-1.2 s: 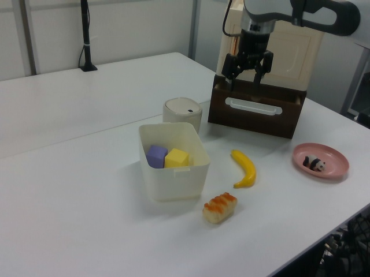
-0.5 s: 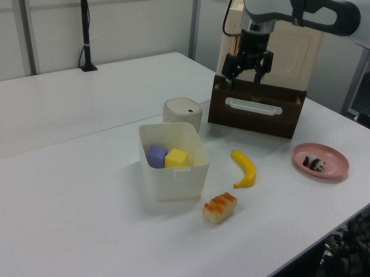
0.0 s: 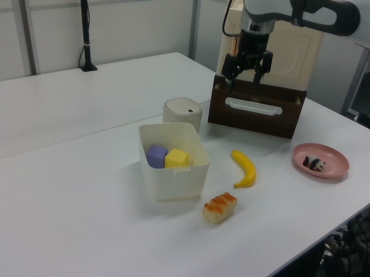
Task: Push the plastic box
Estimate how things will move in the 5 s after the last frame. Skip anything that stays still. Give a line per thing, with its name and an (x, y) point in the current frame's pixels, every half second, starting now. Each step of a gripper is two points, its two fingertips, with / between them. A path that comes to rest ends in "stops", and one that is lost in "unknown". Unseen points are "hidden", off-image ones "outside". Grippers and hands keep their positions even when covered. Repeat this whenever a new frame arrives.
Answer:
white plastic box: (174, 161) (174, 161) (174, 161) (174, 161) (174, 161) (174, 161) (173, 161) (168, 161) (160, 161) (148, 162) (137, 162)
purple cube: (157, 157) (157, 157) (157, 157) (157, 157) (157, 157) (157, 157) (156, 157) (151, 157) (145, 156) (133, 158) (124, 158)
yellow cube: (177, 160) (177, 160) (177, 160) (177, 160) (177, 160) (177, 160) (176, 160) (171, 160) (166, 160) (154, 162) (144, 161)
gripper: (255, 87)/(231, 90) (250, 89)/(231, 95) (241, 102)/(237, 114) (232, 110)/(235, 124) (229, 117)/(232, 130) (215, 131)/(219, 145) (204, 139)/(208, 153) (201, 136)/(205, 150) (189, 137)/(194, 152) (177, 135)/(182, 152) (166, 131)/(170, 149)

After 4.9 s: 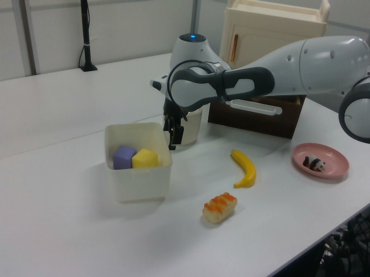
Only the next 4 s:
gripper: (168, 131)/(172, 149) (163, 127)/(168, 145) (241, 76)/(242, 92) (263, 72)/(262, 87) (262, 76)/(256, 89) (258, 85)/(239, 93) (255, 87)/(233, 90) stops

